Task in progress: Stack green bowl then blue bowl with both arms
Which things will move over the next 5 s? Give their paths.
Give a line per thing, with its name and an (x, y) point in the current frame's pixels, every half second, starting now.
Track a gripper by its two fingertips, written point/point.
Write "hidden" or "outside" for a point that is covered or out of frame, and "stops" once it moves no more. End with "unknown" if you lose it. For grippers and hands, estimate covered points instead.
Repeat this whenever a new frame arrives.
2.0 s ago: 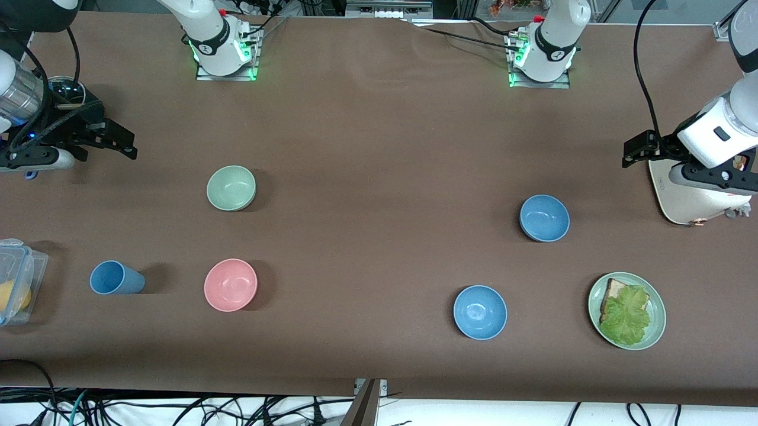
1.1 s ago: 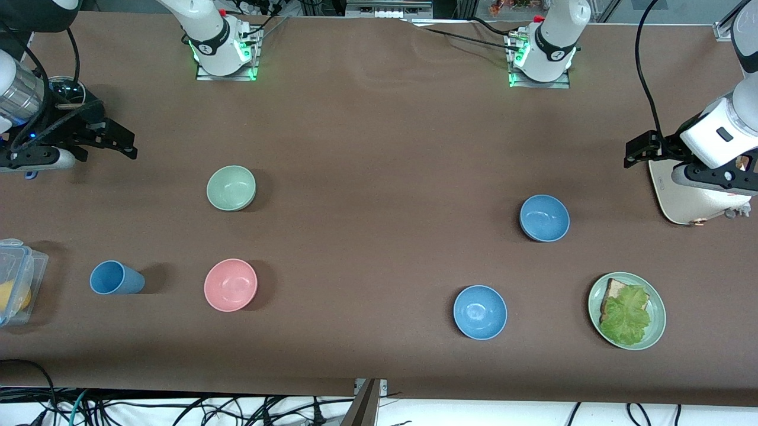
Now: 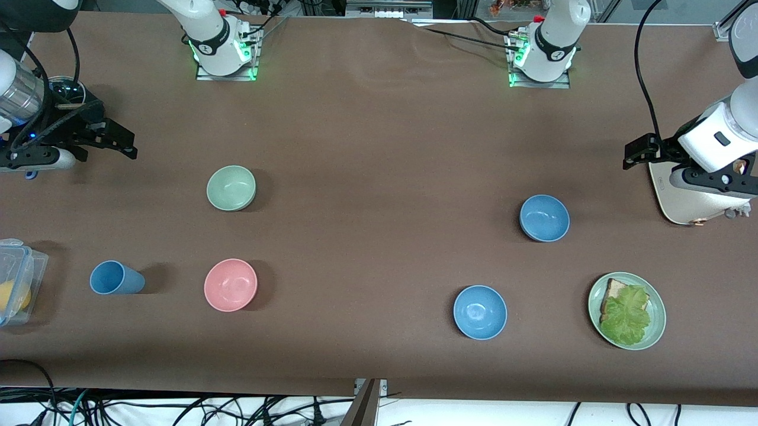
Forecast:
robot's right gripper: (88, 157)/(133, 155) (88, 157)/(133, 155) (88, 157)/(133, 155) (88, 157)/(133, 155) (88, 157)/(133, 155) (88, 157)/(133, 155) (93, 161)/(137, 159) (108, 168)/(150, 166) (148, 193)/(184, 192) (185, 189)/(216, 187) (201, 190)/(221, 189)

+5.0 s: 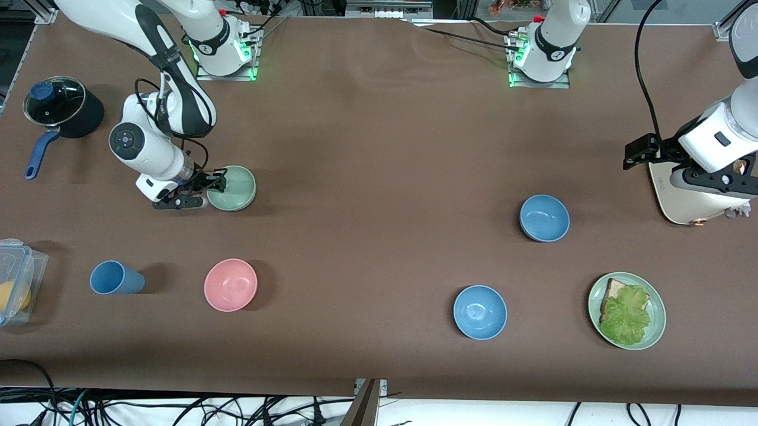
green bowl: (231, 188) (238, 190) (270, 198) (381, 207) (398, 212) stops
blue bowl: (545, 218) (545, 218) (545, 218) (545, 218) (545, 218) (545, 218) (545, 218) (544, 218) (542, 217) (538, 214) (524, 205)
robot's left gripper: (626, 165)/(671, 172) (626, 165)/(671, 172) (627, 165)/(671, 172) (626, 165)/(671, 173) (626, 165)/(671, 173) (621, 168)/(665, 175) (595, 191)/(635, 199) (561, 214)/(594, 224) (546, 216)/(569, 226) (556, 224)/(558, 224) (547, 217)/(549, 218)
robot's right gripper: (201, 190)/(221, 189) (217, 191)/(218, 191) (245, 200)/(247, 200) (359, 204)/(360, 204) (370, 209)/(380, 211) (285, 222)/(318, 232) (153, 198)/(191, 200) (125, 161)/(164, 163) (125, 173)/(166, 173) stops

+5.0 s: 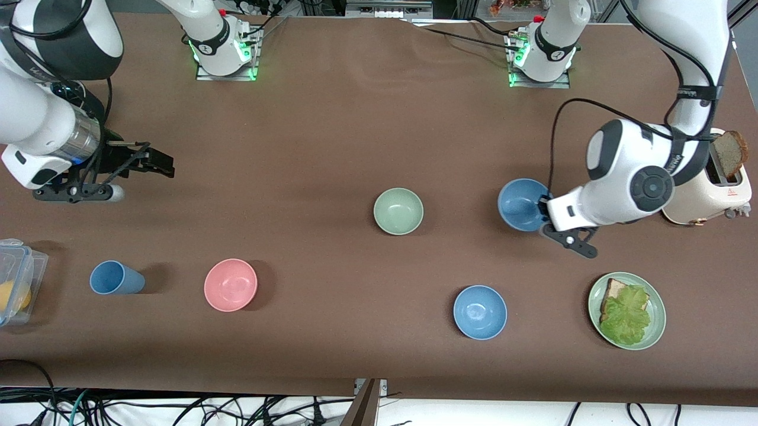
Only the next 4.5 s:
blue bowl: (523, 205) (433, 182) (414, 191) (401, 202) (398, 208) stops
robot's left gripper: (547, 217)/(548, 218) (457, 190)/(458, 191) (423, 202)/(425, 202) (419, 212)/(420, 213) (418, 216)/(421, 218) (413, 215)/(435, 228) (468, 195)/(503, 211) (581, 179)/(627, 187) (608, 154)/(653, 159) (602, 157)/(647, 163)

